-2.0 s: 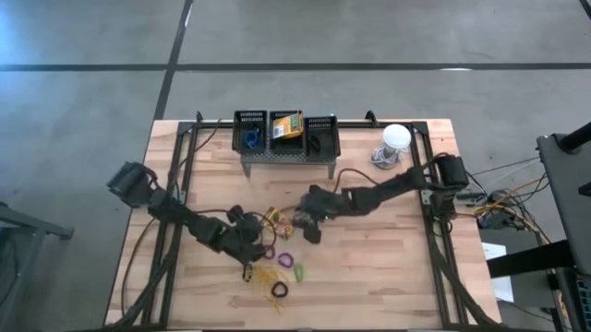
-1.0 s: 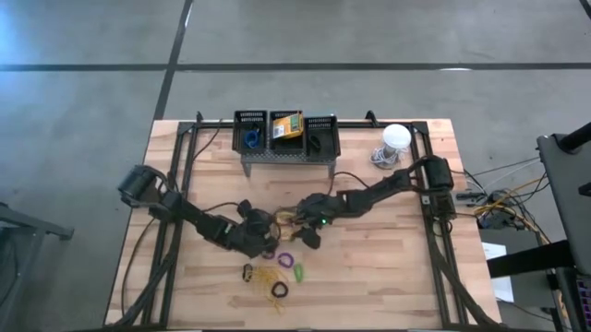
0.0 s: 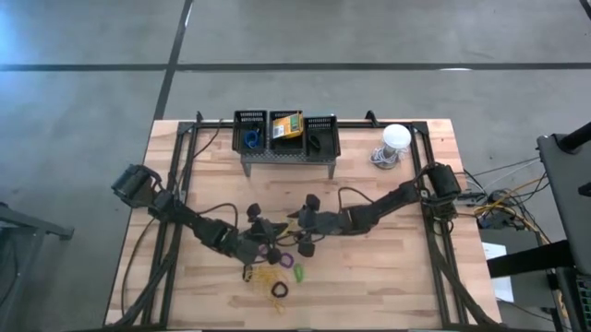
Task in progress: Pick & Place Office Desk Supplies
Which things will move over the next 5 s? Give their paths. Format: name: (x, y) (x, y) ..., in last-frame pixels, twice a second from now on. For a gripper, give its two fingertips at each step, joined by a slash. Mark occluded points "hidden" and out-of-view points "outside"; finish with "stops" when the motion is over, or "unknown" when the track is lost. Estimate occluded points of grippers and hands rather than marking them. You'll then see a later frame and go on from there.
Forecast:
small yellow blister pack: (289, 225) (288, 225) (293, 229) (308, 240) (309, 239) (310, 239) (310, 239) (306, 218) (304, 143) (292, 110) (291, 119)
robot's left gripper: (287, 225)/(287, 225) (287, 227)/(287, 228) (277, 223)/(277, 224) (295, 234)/(296, 239) (302, 224)/(306, 240) (306, 231)/(308, 238) (308, 238)/(309, 240) (297, 228)/(298, 230) (292, 130)/(293, 131) (287, 111)/(289, 112) (284, 114)/(288, 118)
robot's right gripper: (284, 230)/(287, 217) (286, 233)/(287, 221) (290, 231)/(290, 230) (310, 240)/(310, 238) (314, 235)/(314, 233) (312, 236)/(312, 234) (312, 244)/(313, 236) (330, 234)/(333, 224) stops

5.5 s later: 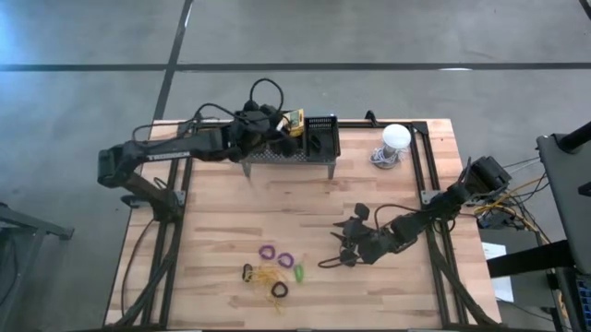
yellow rubber band: (265, 276) (265, 276) (265, 276) (265, 276) (265, 276) (265, 276) (265, 276) (265, 276) (265, 276) (265, 272) (282, 255)
yellow rubber band: (270, 275) (270, 275) (270, 275) (270, 275) (270, 275) (270, 275) (270, 275) (270, 275) (270, 275) (269, 273) (284, 259)
yellow rubber band: (261, 273) (261, 273) (261, 273) (261, 273) (261, 273) (261, 273) (261, 273) (261, 273) (261, 273) (261, 270) (279, 252)
yellow rubber band: (267, 279) (267, 279) (267, 279) (267, 279) (267, 279) (267, 279) (267, 279) (267, 279) (267, 279) (266, 276) (282, 260)
robot's left gripper: (283, 113)/(292, 121) (277, 185)/(280, 193) (253, 233)/(255, 239) stops
robot's right gripper: (331, 232)/(333, 226) (329, 238)/(331, 232) (305, 257)/(306, 244) (285, 265)/(286, 251) (277, 288)/(273, 276) (270, 279)/(269, 269) (269, 268)/(269, 268) (267, 272)/(267, 269) (270, 272)/(270, 266) (269, 259)/(269, 259) (312, 225)/(312, 225)

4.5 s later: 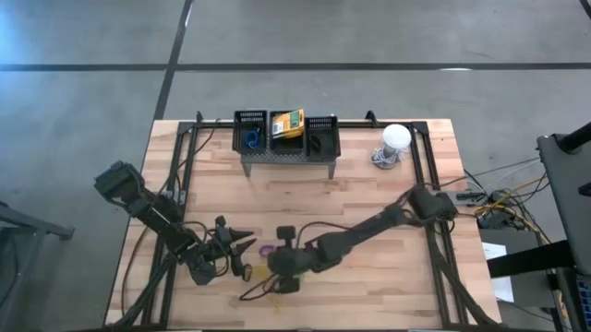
yellow rubber band: (265, 272) (282, 255) (298, 239) (308, 229) (308, 229) (308, 229) (308, 229) (308, 229) (308, 229) (313, 227) (323, 223)
yellow rubber band: (269, 273) (284, 259) (299, 245) (307, 237) (307, 237) (307, 237) (307, 237) (307, 237) hidden hidden (308, 249)
yellow rubber band: (261, 270) (279, 252) (296, 233) (307, 222) stops
yellow rubber band: (266, 276) (282, 260) (298, 244) (307, 234) (307, 234) (307, 234) (307, 234) (307, 234) hidden hidden (307, 241)
robot's right gripper: (269, 259)/(269, 259) (312, 225)/(312, 225) (316, 233)/(318, 228) (320, 229)/(325, 219) (317, 235)/(318, 231) (311, 237)/(311, 236) (307, 235)/(309, 229) (306, 234)/(306, 234) (306, 234)/(308, 230) (304, 234)/(304, 233) (326, 218)/(326, 218)

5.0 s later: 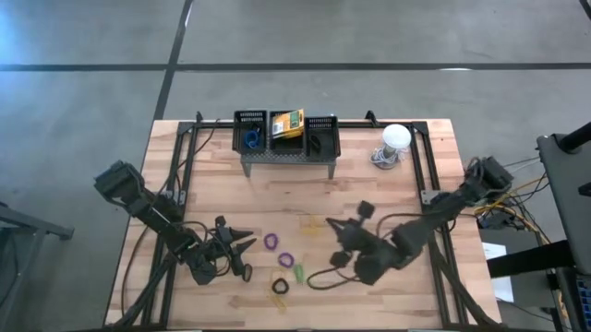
yellow rubber band: (323, 223) (330, 206) (331, 214) (316, 238) (318, 240) (319, 246) (320, 251) (336, 231) (336, 226) (335, 221) (324, 165)
yellow rubber band: (308, 249) (305, 256) (304, 259) (304, 259) (304, 259) (304, 259) hidden hidden hidden (287, 249) (287, 249)
robot's left gripper: (254, 233)/(256, 239) (254, 232)/(257, 238) (255, 231)/(258, 237) (275, 241)/(277, 249) (292, 242)/(293, 250) (314, 253)/(313, 266) (319, 254)/(320, 264) (299, 248)/(299, 249) (284, 236)/(284, 236) (289, 240)/(290, 244) (278, 219)/(284, 231)
robot's right gripper: (326, 218)/(326, 218) (337, 190)/(337, 190) (333, 207)/(333, 207) (314, 226)/(314, 226) (318, 233)/(318, 233) (317, 239)/(317, 239) (318, 242)/(318, 241) (334, 224)/(334, 224) (355, 220)/(355, 220) (341, 216)/(341, 216) (324, 147)/(324, 147)

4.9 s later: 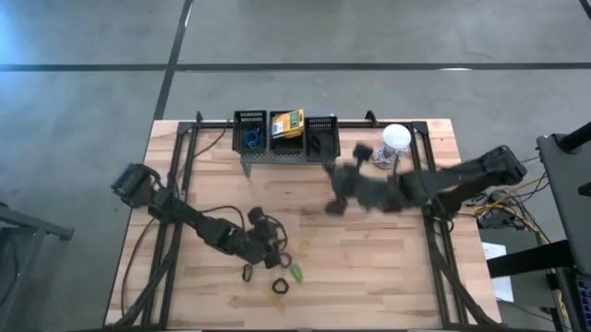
yellow rubber band: (324, 170) (324, 147) stops
yellow rubber band: (287, 249) (288, 249) (288, 249) (288, 249) (288, 249) (301, 248) (316, 246) (324, 247) (325, 245) (318, 245) hidden
yellow rubber band: (304, 246) (304, 246) (304, 246) (304, 246) (304, 246) (312, 245) (321, 243) (326, 245) (327, 243) hidden hidden
robot's left gripper: (283, 226)/(288, 238) (269, 214)/(275, 223) stops
robot's right gripper: (323, 167)/(323, 167) (323, 128)/(323, 128) (321, 133)/(323, 131) (312, 195)/(313, 188) (313, 243)/(312, 233) (301, 254)/(299, 247) (307, 235)/(307, 234) (328, 227)/(328, 227) (324, 232)/(325, 227) (316, 257)/(315, 248) (310, 246)/(311, 240)

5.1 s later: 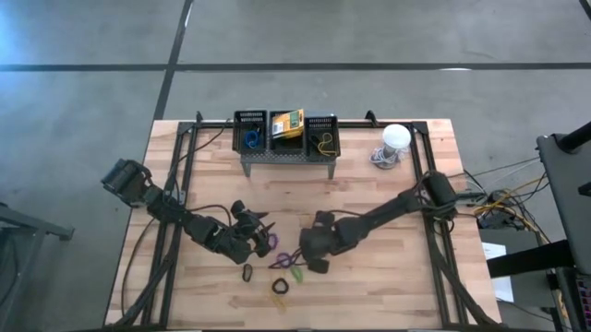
yellow rubber band: hidden (331, 234) (344, 155) (323, 137) (319, 142) stops
yellow rubber band: (309, 221) (309, 221) (309, 221) (309, 221) (309, 221) (309, 221) (309, 221) (310, 224) (318, 183) (319, 139) (322, 142)
robot's right gripper: (312, 244)/(313, 240) (336, 205)/(336, 205) (344, 148)/(344, 148) (328, 120)/(328, 120) (320, 129)/(325, 122) (316, 226)/(316, 216) (310, 229)/(312, 221) (306, 239)/(306, 239) (316, 179)/(316, 179) (325, 135)/(325, 134) (316, 151)/(319, 142)

